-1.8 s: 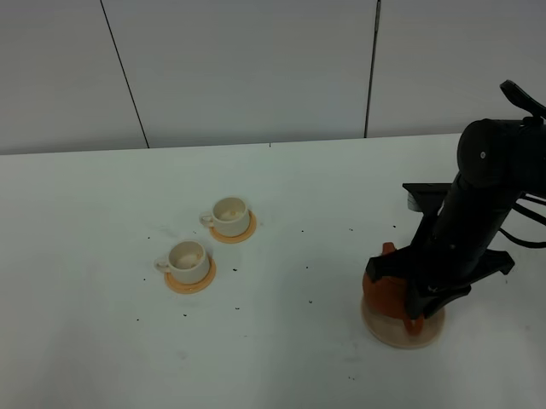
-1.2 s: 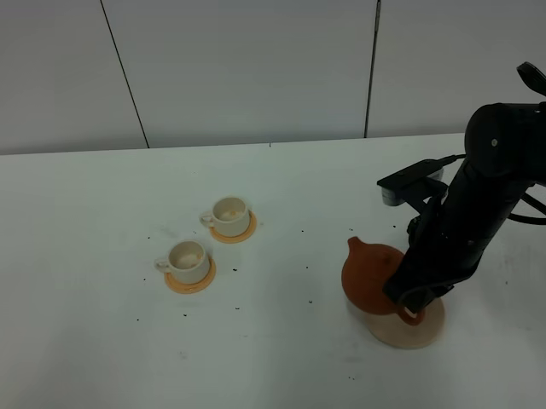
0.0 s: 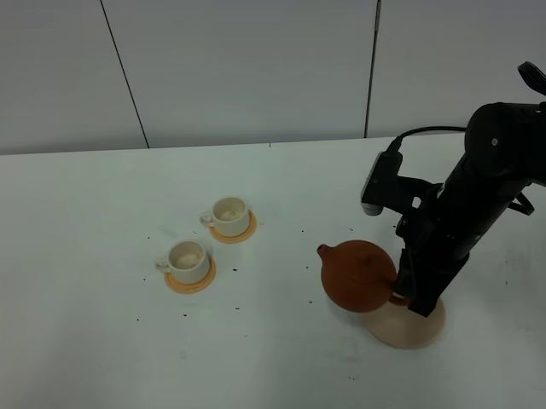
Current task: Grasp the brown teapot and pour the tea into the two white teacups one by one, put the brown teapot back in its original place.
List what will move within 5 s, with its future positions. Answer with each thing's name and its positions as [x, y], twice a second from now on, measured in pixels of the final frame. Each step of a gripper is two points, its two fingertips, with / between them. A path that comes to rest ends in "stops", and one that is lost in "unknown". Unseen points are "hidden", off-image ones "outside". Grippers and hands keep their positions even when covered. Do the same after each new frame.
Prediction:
brown teapot: [359, 275] [338, 249] [313, 234] [285, 228] [256, 222] [255, 213] [263, 203] [270, 202] [277, 222] [275, 218] [272, 212]
black robot gripper: [400, 296]/[404, 287] [378, 263]/[381, 254] [352, 243]/[355, 234] [324, 234]/[327, 226] [297, 225]/[299, 217] [292, 222]/[296, 214] [294, 220]/[301, 213] [297, 223]/[306, 217] [302, 239]/[311, 233] [302, 236]/[310, 230] [300, 230]/[308, 224]

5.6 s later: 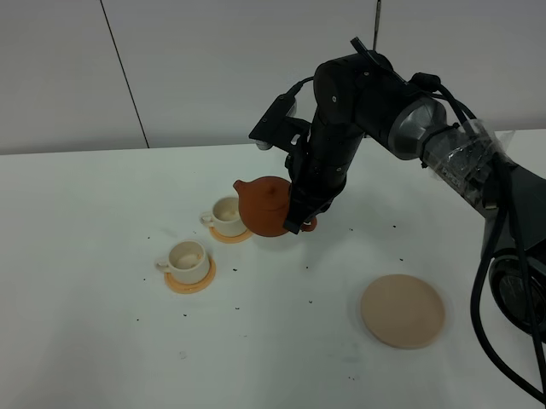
brown teapot: [270, 206] [267, 209] [264, 199] [260, 183] [270, 177] [273, 174] [264, 175] [263, 176] [260, 188] [260, 188] [262, 181]
black robot gripper: [299, 225]/[306, 219] [301, 227]/[307, 219] [301, 217]/[305, 210] [296, 202]/[300, 194] [306, 194]/[309, 186] [309, 190]/[311, 182] [301, 189]/[304, 181] [299, 187]/[302, 180] [295, 196]/[298, 188] [295, 195]/[297, 188] [297, 188]/[300, 181]

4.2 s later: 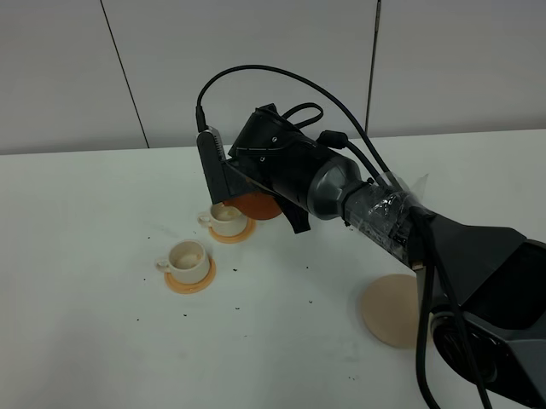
brown teapot: [258, 193] [260, 186] [262, 179] [264, 175] hidden hidden hidden hidden hidden hidden hidden
black robot gripper: [293, 199]/[296, 192] [296, 192]/[298, 185] [298, 185]/[301, 178] [298, 179]/[301, 172] [295, 175]/[298, 167] [292, 170]/[295, 163] stops

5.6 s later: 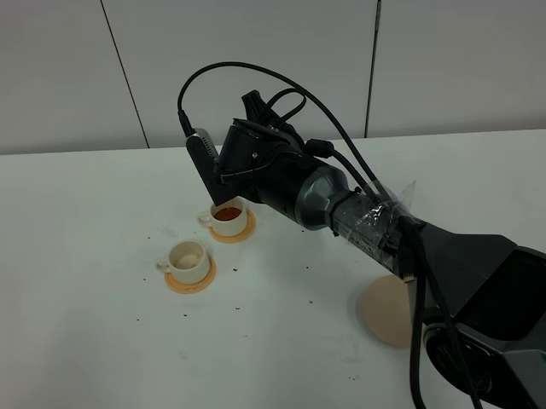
brown teapot: hidden hidden hidden hidden hidden hidden hidden hidden hidden [256, 175] [265, 183]
black robot gripper: [288, 169]/[291, 161] [288, 169]/[291, 161] [288, 169]/[291, 161] [288, 167]/[291, 159] [287, 162]/[290, 155] [287, 161]/[289, 153] [287, 161]/[289, 153] [287, 161]/[289, 153] [287, 161]/[289, 153] [290, 171]/[292, 164] [300, 188]/[303, 180]

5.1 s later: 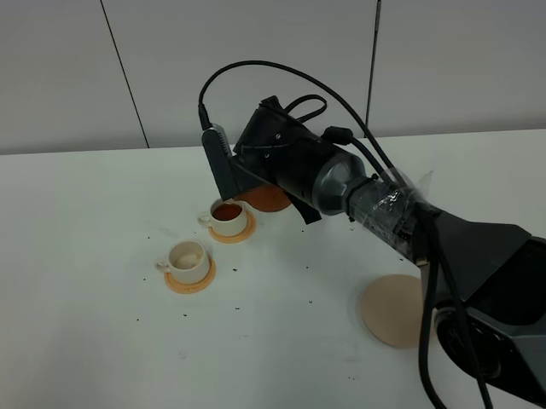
brown teapot: [267, 185] [286, 200] [259, 188] [271, 181] [271, 185] [259, 205] [247, 226] [239, 247] [234, 254] [234, 249] [234, 246]
black robot gripper: [302, 191]/[305, 183] [322, 207]/[324, 200] [300, 194]/[303, 186] [310, 193]/[313, 184] [309, 198]/[312, 189] [297, 221]/[301, 212] [284, 243]/[289, 235] [276, 263]/[281, 255] [271, 271]/[276, 263] [272, 266]/[277, 258] [272, 263]/[277, 255]

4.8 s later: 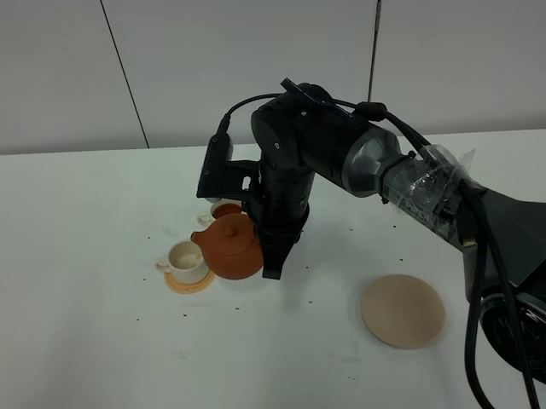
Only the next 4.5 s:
brown teapot: [234, 246] [234, 246] [242, 238] [237, 227] [231, 221] [224, 215] [221, 214] [222, 216] hidden hidden
black robot gripper: [272, 263]/[277, 255] [272, 263]/[277, 255] [280, 254]/[283, 245] [276, 243]/[279, 235] [269, 236]/[273, 228] [263, 230]/[266, 221] [260, 227]/[264, 218] [259, 228]/[263, 219] [255, 228]/[258, 219] [248, 228]/[252, 220]

